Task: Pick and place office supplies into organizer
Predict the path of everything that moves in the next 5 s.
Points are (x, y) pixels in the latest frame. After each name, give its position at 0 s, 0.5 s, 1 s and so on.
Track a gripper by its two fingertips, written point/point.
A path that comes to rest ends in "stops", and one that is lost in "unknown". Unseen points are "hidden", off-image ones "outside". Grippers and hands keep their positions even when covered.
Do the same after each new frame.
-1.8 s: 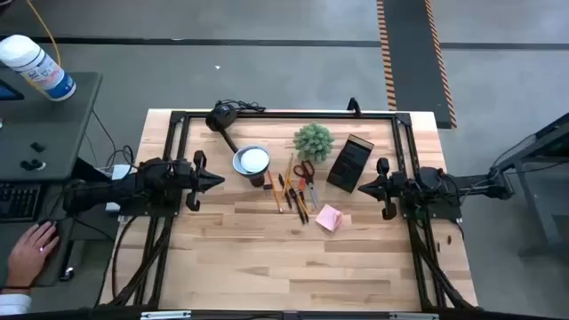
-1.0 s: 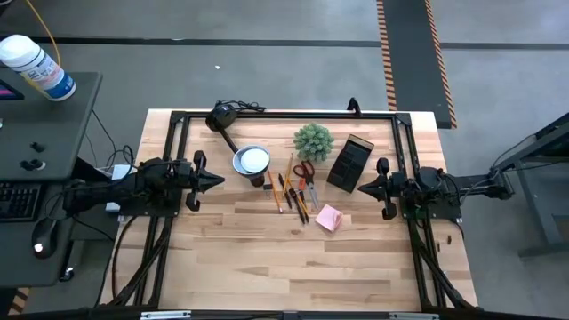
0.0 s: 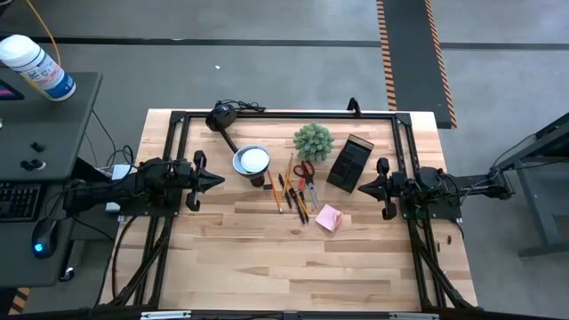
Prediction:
robot's left gripper: (225, 180)/(225, 180) (225, 180)/(225, 180) (225, 180)/(225, 180) (225, 180)/(225, 180) (225, 173)/(225, 173) (225, 172)/(225, 172) (220, 165)/(220, 165) (226, 164)/(226, 165) (231, 170)/(231, 170) stops
robot's right gripper: (358, 188)/(358, 188) (358, 188)/(358, 188) (358, 188)/(358, 188) (358, 186)/(358, 186) (358, 187)/(358, 187) (351, 194)/(351, 194) (343, 187)/(343, 187) (336, 204)/(335, 203) (342, 216)/(337, 211) (342, 219)/(336, 215) (341, 221)/(331, 216)

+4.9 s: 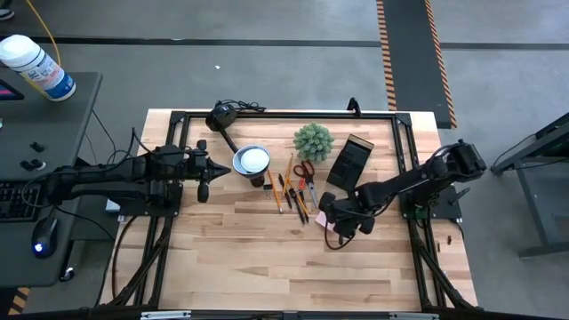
pink sticky note pad: (329, 218) (329, 218) (329, 218) hidden hidden hidden hidden hidden hidden (356, 154) (357, 155)
robot's right gripper: (341, 222)/(331, 217) (339, 221)/(335, 219) (336, 217)/(336, 217) (339, 204)/(339, 204) (358, 161)/(358, 161) (364, 145)/(364, 145) (361, 141)/(361, 141) (361, 148)/(361, 148) (358, 153)/(359, 152) (360, 153)/(361, 147) (348, 138)/(349, 132)

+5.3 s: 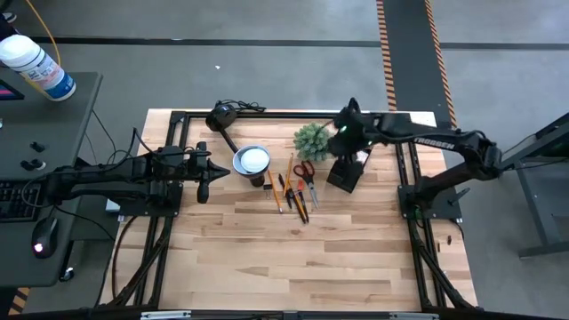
robot's right gripper: (332, 158)/(330, 152) (308, 182)/(304, 177) (295, 180)/(290, 176) (292, 179)/(287, 175) (292, 180)/(284, 174) (291, 182)/(284, 176) (292, 177)/(286, 172) (291, 176)/(285, 172) (289, 175)/(283, 171) (289, 177)/(286, 176) (288, 175)/(288, 175)

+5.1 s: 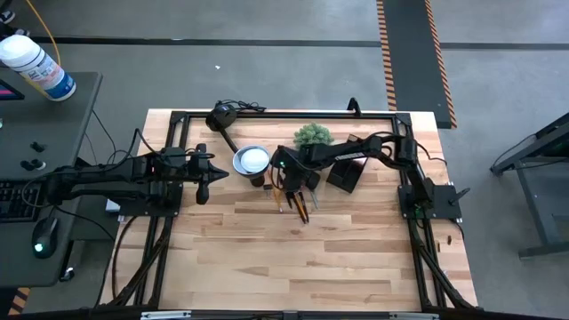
yellow pencil: hidden hidden (280, 181) (293, 172) (315, 157) (327, 152) (333, 155) (339, 156) stops
robot's right gripper: (287, 174)/(287, 174) (286, 174)/(286, 174) (289, 177)/(289, 177) (297, 173)/(297, 173) (317, 155)/(317, 155) (331, 147)/(331, 147) (337, 151)/(338, 151) (335, 156)/(340, 151) (326, 159)/(330, 150) (310, 191)/(311, 183) (299, 193)/(299, 186)

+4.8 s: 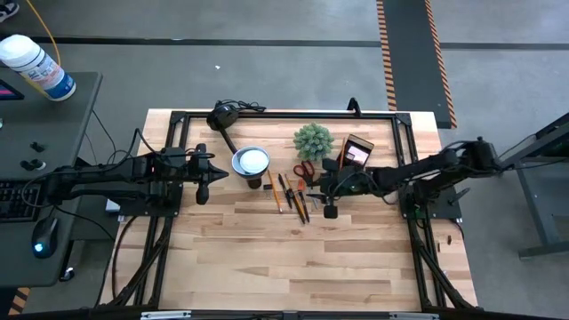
robot's right gripper: (305, 194)/(305, 187) (299, 190)/(300, 183) (297, 191)/(298, 184) (299, 189)/(300, 183) (300, 189)/(300, 188) (301, 185)/(301, 185) (311, 184)/(311, 184) (347, 187)/(347, 187) (353, 176)/(353, 176) (351, 179)/(352, 176) (344, 180)/(346, 174)

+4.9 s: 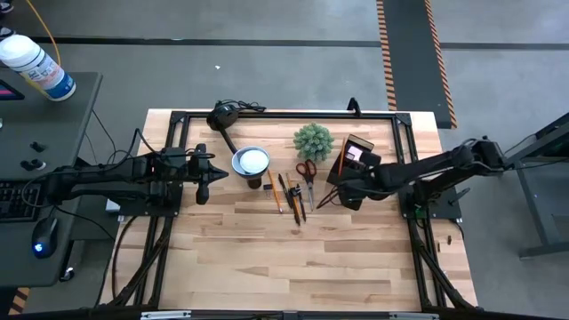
robot's right gripper: (348, 179)/(351, 173) (323, 202)/(323, 195) (304, 204)/(304, 198) (305, 199)/(304, 193) (304, 197)/(302, 192) (302, 194)/(300, 188) (302, 194)/(300, 188) (302, 193)/(300, 189) (303, 189)/(303, 189) (306, 189)/(306, 189) (347, 181)/(347, 181)

